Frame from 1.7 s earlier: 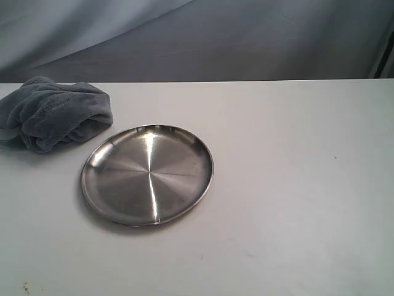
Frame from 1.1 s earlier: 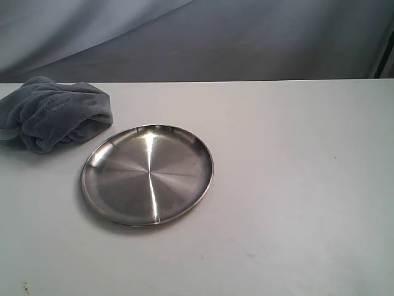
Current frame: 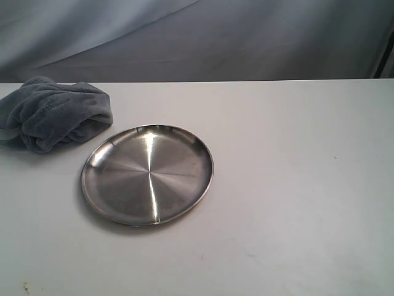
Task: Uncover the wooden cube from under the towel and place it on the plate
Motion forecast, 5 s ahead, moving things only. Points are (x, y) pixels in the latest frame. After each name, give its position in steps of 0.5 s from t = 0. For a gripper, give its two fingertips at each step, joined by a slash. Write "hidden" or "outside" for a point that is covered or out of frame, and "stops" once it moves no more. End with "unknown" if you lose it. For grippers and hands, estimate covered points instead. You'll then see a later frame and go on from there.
robot's left gripper: outside outside outside outside (27, 98)/(27, 98) (51, 101)/(51, 101) (33, 65)/(33, 65) (16, 72)/(16, 72) (26, 111)/(26, 111) (60, 48)/(60, 48) (39, 36)/(40, 36)

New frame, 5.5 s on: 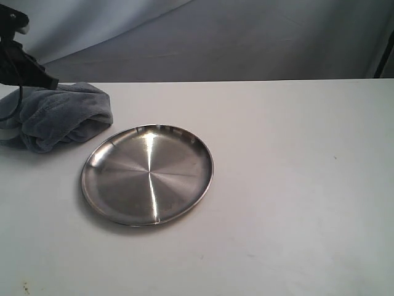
grey towel: (57, 114) (57, 114) (57, 115) (56, 118) (52, 129) (42, 147) (42, 152) (42, 158) (44, 155) (48, 147) (46, 129)
robot's left gripper: (46, 69)/(47, 70) (36, 78)/(78, 96) (43, 93)/(84, 107) (66, 105)/(70, 106) (59, 110)/(62, 112) (36, 133)/(40, 135) (40, 144)/(44, 145) (47, 146)/(51, 147) (28, 111)/(33, 113) (15, 92)/(20, 93) outside/(4, 72)

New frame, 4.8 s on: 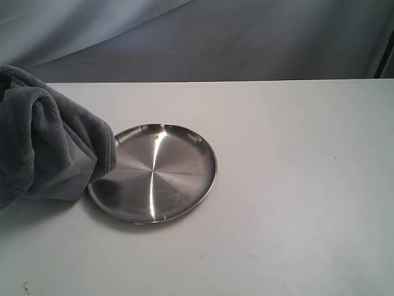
grey towel: (47, 137) (44, 120) (42, 117) (39, 105) (30, 122) (16, 169) (15, 184) (16, 195) (17, 200) (24, 214) (27, 219)
robot's left gripper: (5, 80)/(10, 82) outside outside outside outside outside outside outside outside (4, 226)/(9, 228) (21, 257)/(33, 264)

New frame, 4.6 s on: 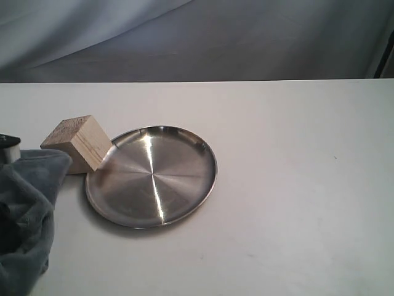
grey towel: (26, 217) (28, 219) (30, 222) stops
robot's left gripper: (8, 245)/(12, 247) (12, 252)/(43, 269) (25, 244)/(65, 256) (33, 210)/(74, 216) (20, 67)/(73, 70) (46, 112)/(78, 121) (60, 104)/(62, 104) (45, 102)/(89, 115) (52, 123)/(94, 134) (56, 131)/(97, 141) (54, 127)/(96, 136)

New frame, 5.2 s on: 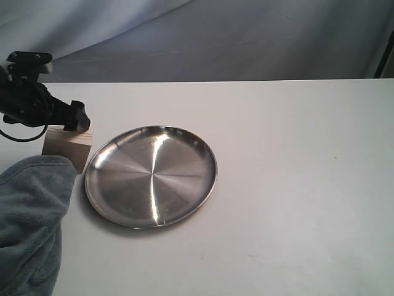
wooden cube: (68, 147) (54, 150) (53, 150) (53, 150) (57, 150) (54, 149) (42, 125) (74, 118) (129, 126) (139, 148) (143, 153)
robot's left gripper: (46, 121)/(90, 127) (34, 115)/(80, 121) (35, 127)/(83, 127) (28, 135)/(77, 135) (45, 133)/(89, 137) (43, 133)/(81, 141) (28, 105)/(69, 113) (40, 79)/(81, 88) (122, 96)/(156, 113) (135, 136)/(166, 151) (140, 135)/(170, 151)

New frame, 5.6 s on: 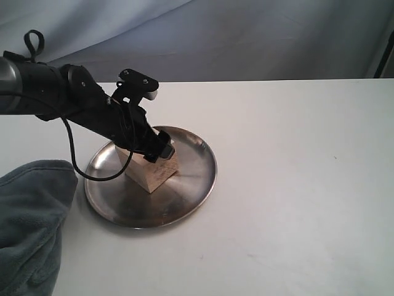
robot's left gripper: (145, 138)/(174, 156) (144, 138)/(173, 157) (135, 104)/(172, 132) (107, 33)/(155, 68) outside outside outside outside outside outside outside

